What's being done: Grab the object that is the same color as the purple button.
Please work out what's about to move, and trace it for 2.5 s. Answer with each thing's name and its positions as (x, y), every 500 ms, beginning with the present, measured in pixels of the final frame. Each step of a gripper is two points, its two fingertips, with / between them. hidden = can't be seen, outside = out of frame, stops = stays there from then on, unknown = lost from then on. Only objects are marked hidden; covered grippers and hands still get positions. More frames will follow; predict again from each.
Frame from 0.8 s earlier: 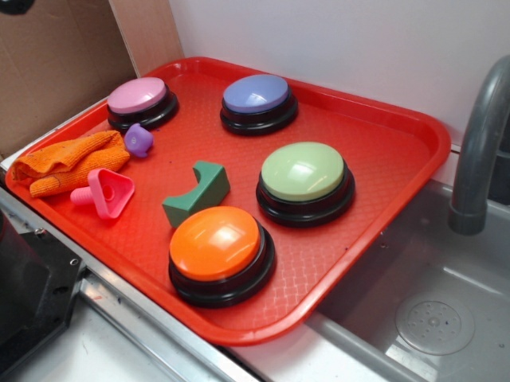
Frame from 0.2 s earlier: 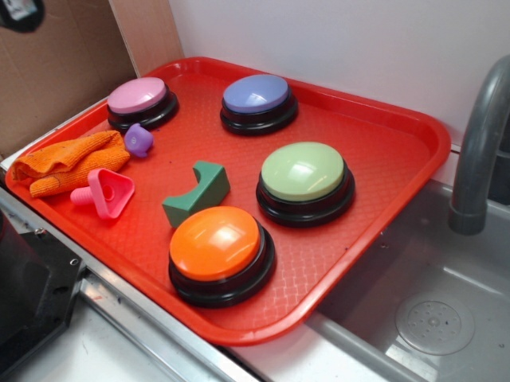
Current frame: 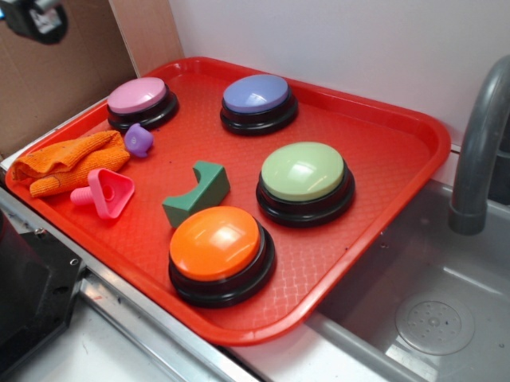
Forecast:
small purple rubber duck: (139, 141) (139, 141) (139, 141) (139, 141) (140, 134) (136, 117)
robot's right gripper: (8, 25)/(55, 42) (63, 76)/(116, 85) (99, 116)/(150, 125) (113, 145)/(162, 155) (129, 147)/(166, 154) (127, 136)/(159, 146)

